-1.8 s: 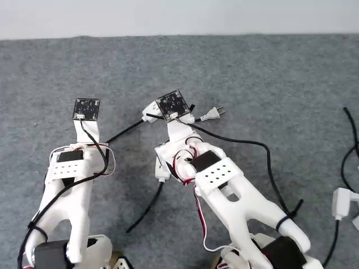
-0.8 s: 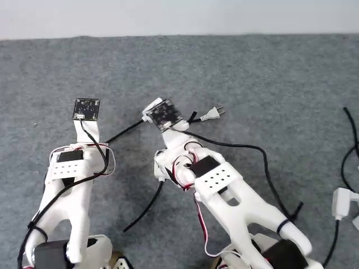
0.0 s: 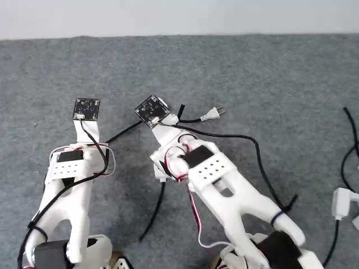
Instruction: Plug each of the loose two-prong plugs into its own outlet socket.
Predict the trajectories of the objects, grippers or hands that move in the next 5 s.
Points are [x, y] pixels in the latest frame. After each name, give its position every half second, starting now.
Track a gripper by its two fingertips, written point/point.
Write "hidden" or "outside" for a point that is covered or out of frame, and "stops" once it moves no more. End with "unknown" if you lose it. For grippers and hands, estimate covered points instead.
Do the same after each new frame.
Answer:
white socket with black cord: [161, 168] [162, 169] [160, 168] hidden hidden hidden hidden hidden [325, 197] stops
white plug with black cord: [168, 145] [164, 143] [161, 140] [167, 137] [176, 126] hidden hidden hidden [340, 187] stops
white socket with black cord: [148, 116] [148, 116] [148, 116] [148, 116] [148, 116] [148, 116] [148, 116] [148, 116] [149, 114] [154, 106] hidden
left gripper: [81, 168]/[95, 169] [81, 168]/[95, 169] [81, 168]/[95, 169] [80, 168]/[94, 169] [77, 169]/[91, 169] [78, 169]/[92, 169] [82, 168]/[96, 168] [90, 165]/[104, 167] [118, 124]/[136, 129] [142, 105]/[158, 116] [145, 105]/[160, 116]
right gripper: [160, 163]/[169, 156] [158, 164]/[167, 157] [156, 164]/[165, 157] [158, 173]/[166, 167] [190, 163]/[199, 158] [269, 154]/[280, 155] [297, 170]/[308, 171] [298, 181]/[317, 184] [246, 179]/[261, 176] stops

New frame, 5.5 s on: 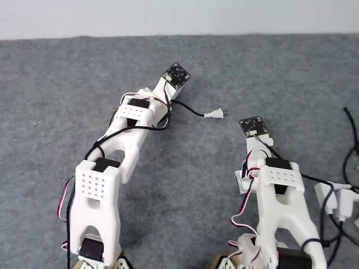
white socket with black cord: hidden [157, 105] hidden hidden hidden [164, 153] stops
white plug with black cord: [199, 113] [200, 117] [201, 124] [201, 124] [201, 125] [202, 126] [202, 126] [203, 125] stops
left gripper: [149, 105]/[163, 117] [148, 103]/[162, 114] [145, 134]/[161, 143] [145, 141]/[162, 149] [145, 147]/[163, 155] [149, 149]/[168, 156] [156, 146]/[174, 153] [156, 143]/[173, 149] [157, 138]/[173, 142] stops

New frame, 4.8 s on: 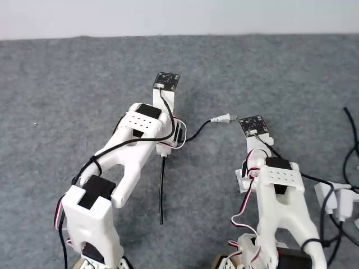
white socket with black cord: [164, 152] [161, 151] [154, 150] [138, 147] [126, 146] [119, 148] [98, 151] [97, 150] [97, 150] [94, 151] [85, 147]
white plug with black cord: [205, 124] [203, 124] [196, 125] [181, 123] [169, 122] [162, 124] [142, 127] stops
left gripper: [157, 139]/[172, 141] [154, 138]/[170, 139] [147, 138]/[162, 139] [131, 136]/[146, 137] [120, 134]/[135, 136] [114, 136]/[129, 139] [91, 142]/[108, 146] [90, 136]/[107, 140] [91, 136]/[108, 139] [88, 144]/[106, 147] [77, 145]/[94, 147]
right gripper: [245, 179]/[260, 177] [245, 179]/[260, 177] [245, 179]/[260, 177] [245, 179]/[260, 177] [244, 177]/[260, 174] [243, 172]/[258, 170] stops

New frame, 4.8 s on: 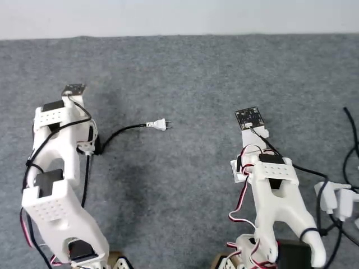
white socket with black cord: [89, 150] [79, 143] [92, 144] [122, 151] [145, 156] [142, 155] [138, 154] [130, 155] [128, 155] [132, 155] [139, 155]
left gripper: [81, 150]/[98, 152] [71, 138]/[87, 139] [86, 137]/[102, 139] [116, 144]/[135, 147] [140, 149]/[160, 153] [137, 147]/[157, 151] [135, 145]/[153, 149] [123, 145]/[139, 148] [115, 147]/[132, 150] [107, 149]/[125, 151] [87, 150]/[104, 148]
right gripper: [242, 173]/[257, 169] [242, 173]/[257, 169] [242, 173]/[257, 169] [242, 173]/[257, 169] [242, 173]/[257, 169] [242, 173]/[257, 169] [242, 173]/[257, 169] [242, 173]/[257, 169] [238, 168]/[254, 163] [216, 155]/[228, 145] [180, 142]/[183, 126]

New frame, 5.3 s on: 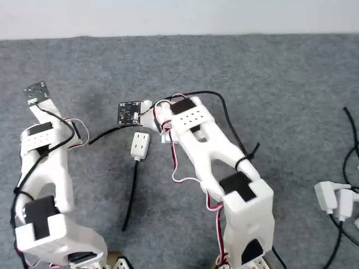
white plug with black cord: [135, 126] [134, 125] [132, 122] [137, 119] [162, 98] [206, 88] [252, 131] [258, 117] [259, 114] [259, 114] [265, 113]
right gripper: [164, 135]/[164, 118] [155, 131]/[155, 117] [150, 121]/[150, 113] [153, 119]/[154, 111] [179, 110]/[184, 102] [220, 101]/[229, 95] [252, 117]/[262, 116] [256, 119]/[266, 117] [261, 119]/[275, 117] [262, 128]/[275, 123] [267, 129]/[275, 124]

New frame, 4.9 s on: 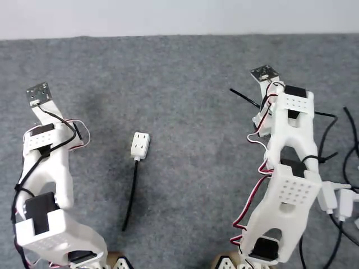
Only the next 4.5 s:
white plug with black cord: [265, 113] [268, 115] [268, 115] [268, 114] [267, 114] [265, 114] [257, 111] [213, 105] [157, 122] [136, 135]
left gripper: [62, 150]/[78, 145] [62, 150]/[78, 145] [62, 150]/[78, 145] [62, 150]/[78, 145] [62, 150]/[79, 145] [63, 150]/[80, 144] [66, 150]/[82, 144] [79, 151]/[95, 152] [94, 156]/[111, 161] [101, 166]/[116, 174]
right gripper: [265, 129]/[273, 124] [274, 127]/[282, 122] [273, 128]/[282, 122] [272, 128]/[282, 122] [271, 129]/[281, 123] [270, 129]/[279, 123] [264, 128]/[272, 122] [225, 131]/[236, 124] [173, 151]/[184, 142] [152, 163]/[162, 154]

